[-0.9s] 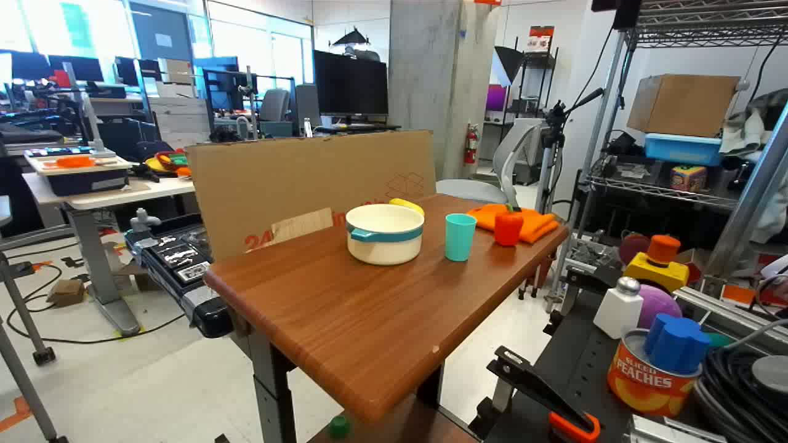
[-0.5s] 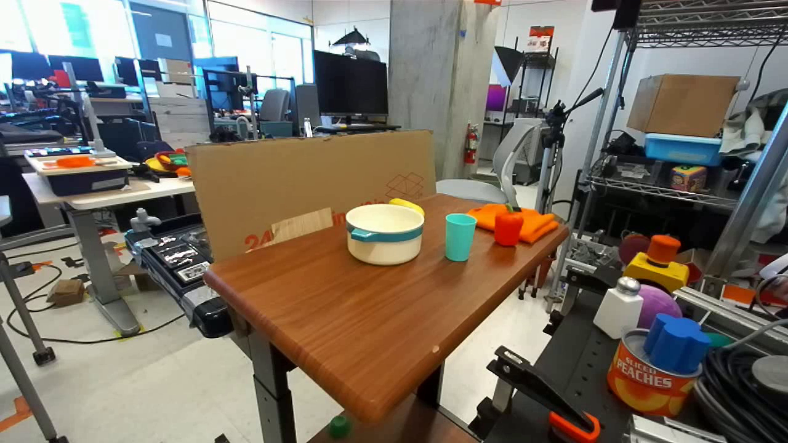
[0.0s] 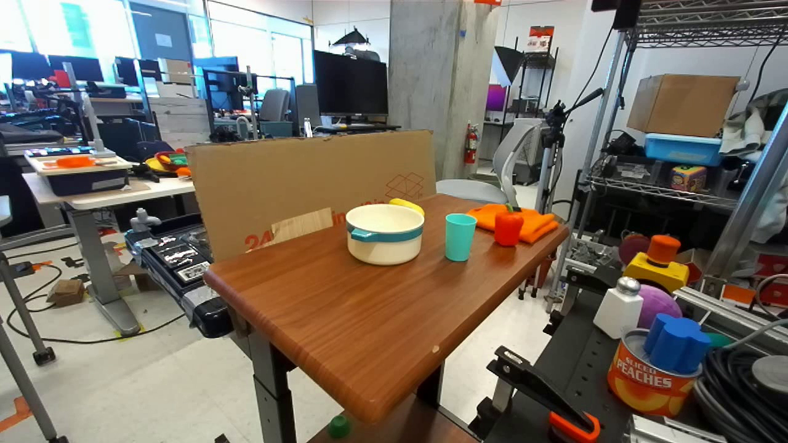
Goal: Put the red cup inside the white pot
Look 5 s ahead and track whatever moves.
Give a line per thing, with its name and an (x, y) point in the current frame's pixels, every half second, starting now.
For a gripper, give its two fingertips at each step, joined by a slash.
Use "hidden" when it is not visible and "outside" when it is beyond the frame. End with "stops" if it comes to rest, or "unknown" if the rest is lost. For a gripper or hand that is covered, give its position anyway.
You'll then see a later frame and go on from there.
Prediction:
red toy bell pepper: (507, 228) (507, 228) (507, 228) (507, 228) (507, 228) (507, 228) (507, 228) (507, 228) (494, 218) (439, 154) (393, 150)
gripper: (624, 28)/(607, 12) (624, 29)/(607, 13) (580, 58)/(553, 50) (535, 106)/(501, 105) (520, 157)/(489, 165) (517, 190)/(486, 203) (517, 209)/(486, 224) (516, 220)/(493, 231) (502, 213)/(483, 219) (453, 147)/(430, 149) (401, 145)/(376, 146)

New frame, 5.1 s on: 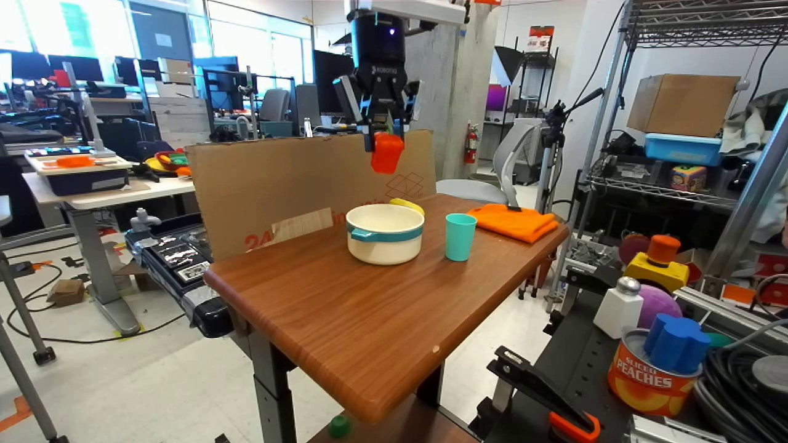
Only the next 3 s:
red toy bell pepper: (387, 151) (380, 195) (380, 213) (379, 228) (367, 226) stops
gripper: (398, 150)/(373, 152) (391, 192)/(366, 197) (385, 215)/(361, 222) (392, 221)/(366, 230) (403, 207)/(357, 222) (429, 170)/(384, 181) (454, 148)/(413, 153)

